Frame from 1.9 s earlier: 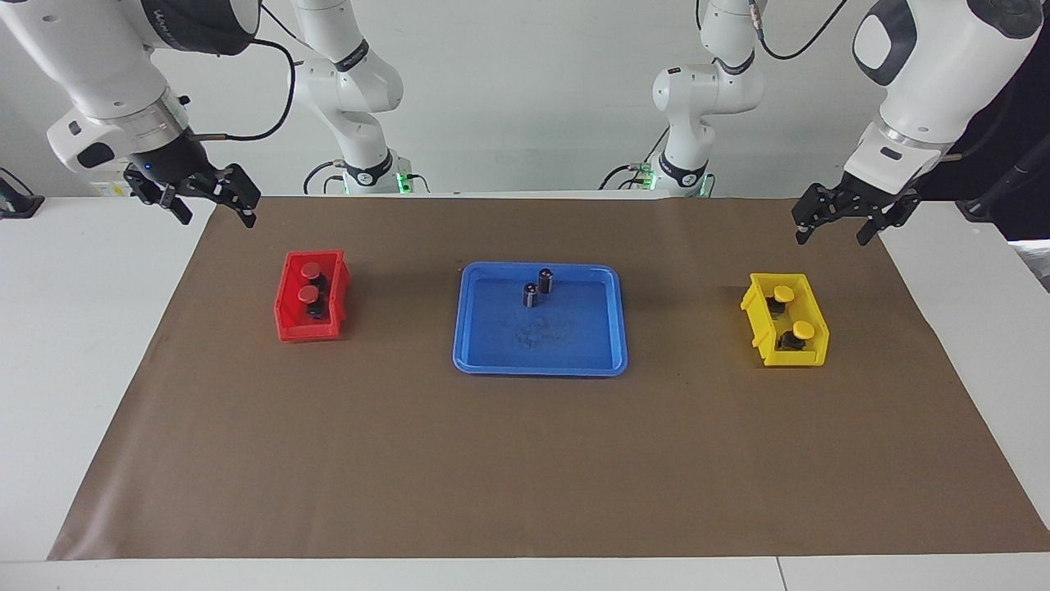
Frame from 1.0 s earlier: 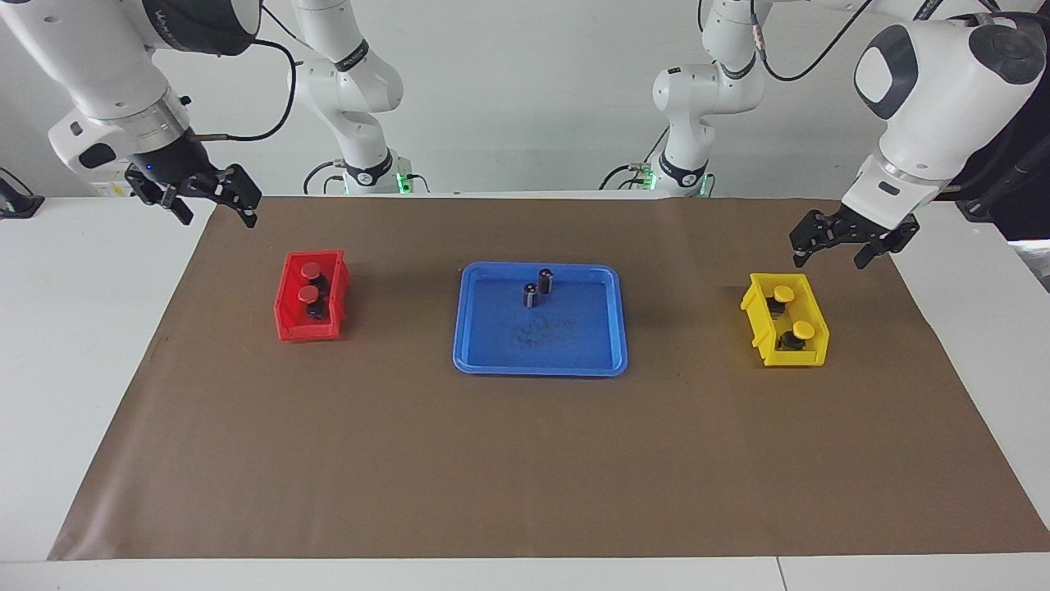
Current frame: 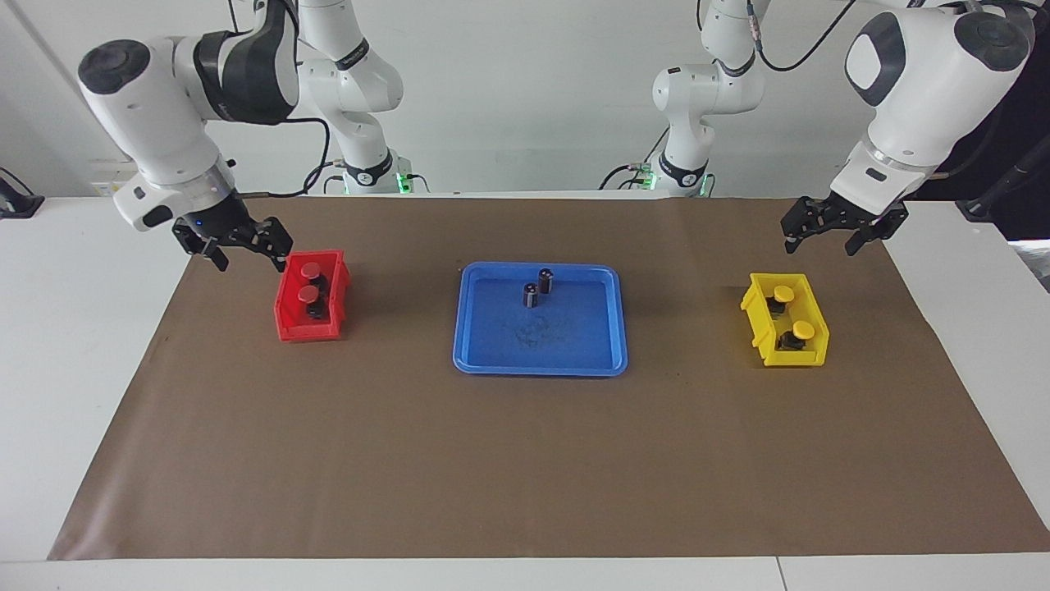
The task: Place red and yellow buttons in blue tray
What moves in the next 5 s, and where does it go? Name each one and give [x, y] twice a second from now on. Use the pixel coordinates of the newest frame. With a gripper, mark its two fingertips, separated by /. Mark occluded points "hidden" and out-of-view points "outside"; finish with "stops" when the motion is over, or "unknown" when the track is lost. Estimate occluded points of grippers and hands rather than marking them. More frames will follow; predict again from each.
red push button: [312, 300] [312, 300] [312, 300] [312, 300] [312, 300] [312, 300] [306, 295] [309, 282] [385, 285] [480, 314] [523, 330]
robot's left gripper: [794, 249]/[850, 250] [797, 250]/[853, 251] [801, 251]/[855, 250] [798, 252]/[852, 251] [802, 252]/[855, 251] [802, 253]/[855, 251] [808, 257]/[862, 256] [819, 303]/[868, 302] [795, 323]/[839, 324] [793, 328]/[825, 328] [787, 334]/[819, 333]
robot's right gripper: [225, 266]/[280, 268] [281, 303]/[320, 302] [288, 304]/[322, 303] [287, 302]/[320, 300] [292, 301]/[322, 298] [298, 300]/[320, 298] [294, 299]/[314, 296] [281, 273]/[305, 269] [382, 275]/[407, 273] [493, 312]/[515, 312] [516, 326]/[536, 327]

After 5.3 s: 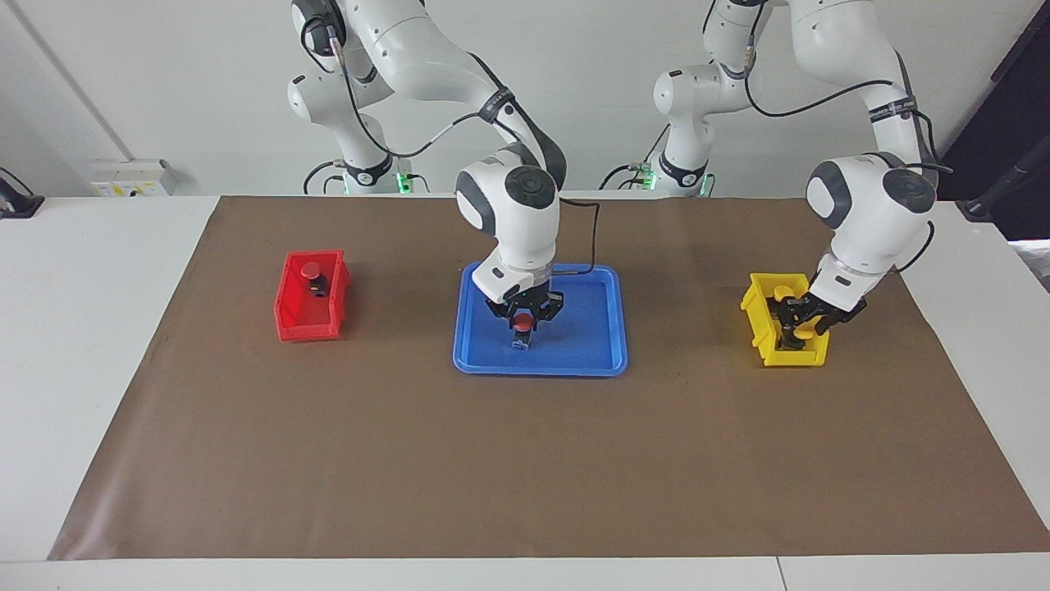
red push button: [315, 279] [315, 279] [315, 279] [315, 279] [315, 279] [315, 279] [315, 279] [315, 279] [315, 279] [306, 274] [359, 277]
yellow push button: [796, 337] [796, 337] [795, 337] [771, 320] [674, 301] [594, 310] [567, 322] stops
robot's left gripper: [789, 335]/[820, 333] [788, 338]/[818, 335] [793, 338]/[814, 336] [798, 315]/[818, 313] [656, 297]/[677, 293] [575, 307]/[594, 303] [559, 325]/[578, 321] [554, 329]/[576, 323] [600, 318]/[633, 306] [725, 322]/[768, 312] [777, 308]/[819, 303]
robot's right gripper: [513, 326]/[533, 328] [504, 325]/[541, 328] [450, 312]/[502, 317] [332, 293]/[386, 295] [264, 256]/[313, 253] [281, 272]/[317, 270] [293, 276]/[324, 274] [298, 279]/[326, 277] [304, 280]/[326, 277] [300, 276]/[320, 273] [331, 272]/[354, 269]

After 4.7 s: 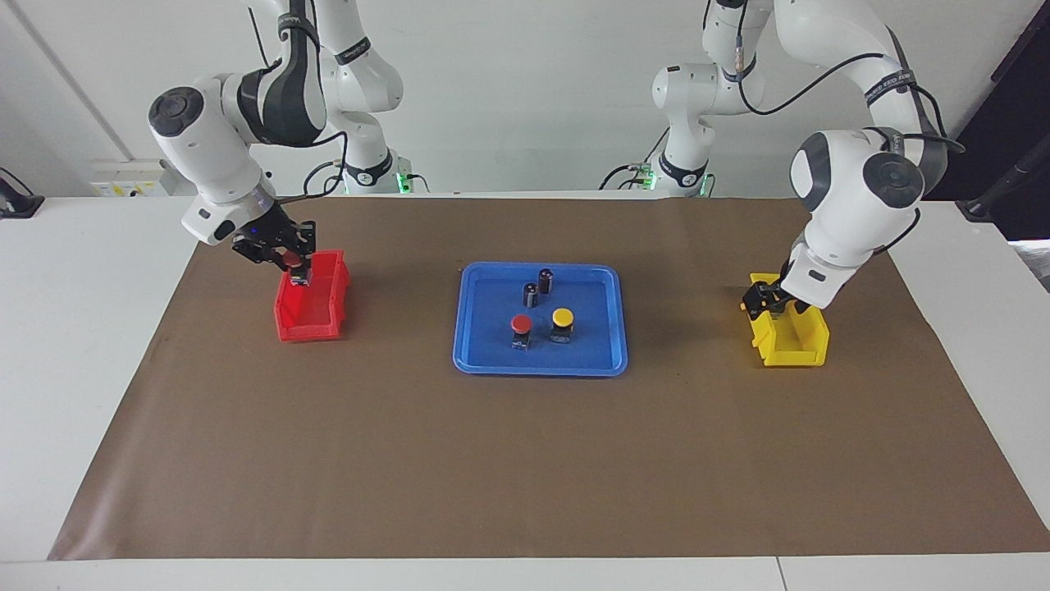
red push button: [297, 269] [406, 287] [463, 319] [483, 329] stops
yellow push button: [779, 300] [779, 300] [779, 300] [779, 300] [779, 300] [780, 301] [787, 306] [725, 292] [645, 311] [600, 323] [598, 323]
robot's left gripper: [756, 316]/[799, 310] [782, 308]/[818, 304] [777, 304]/[806, 300] [779, 301]/[807, 299] [774, 300]/[802, 297] [774, 300]/[798, 297] [789, 302]/[808, 300] [708, 288]/[728, 284] [599, 315]/[618, 311] [592, 320]/[610, 317] [591, 323]/[612, 319]
robot's right gripper: [287, 268]/[308, 265] [411, 285]/[434, 282] [454, 320]/[475, 318] [477, 330]/[497, 328] [472, 328]/[492, 327] [464, 327]/[496, 325] [451, 327]/[493, 326] [363, 277]/[418, 284] [254, 235]/[311, 244] [171, 203]/[230, 209] [183, 206]/[241, 211]

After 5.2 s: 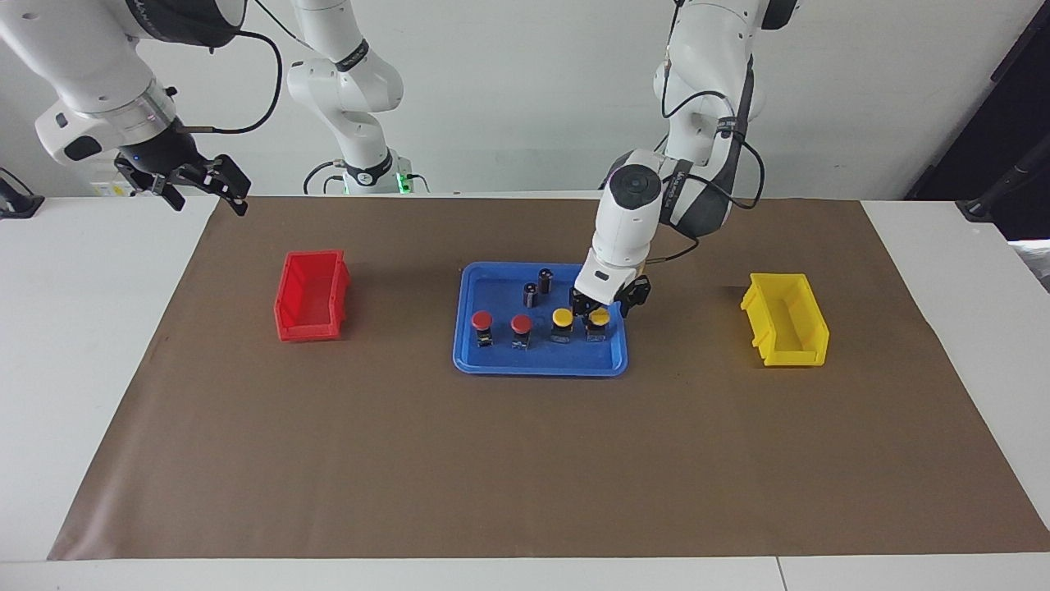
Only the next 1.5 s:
robot's left gripper: [586, 322]/[620, 316] [649, 280]/[698, 275] [789, 249]/[843, 247] [819, 244]/[875, 245]

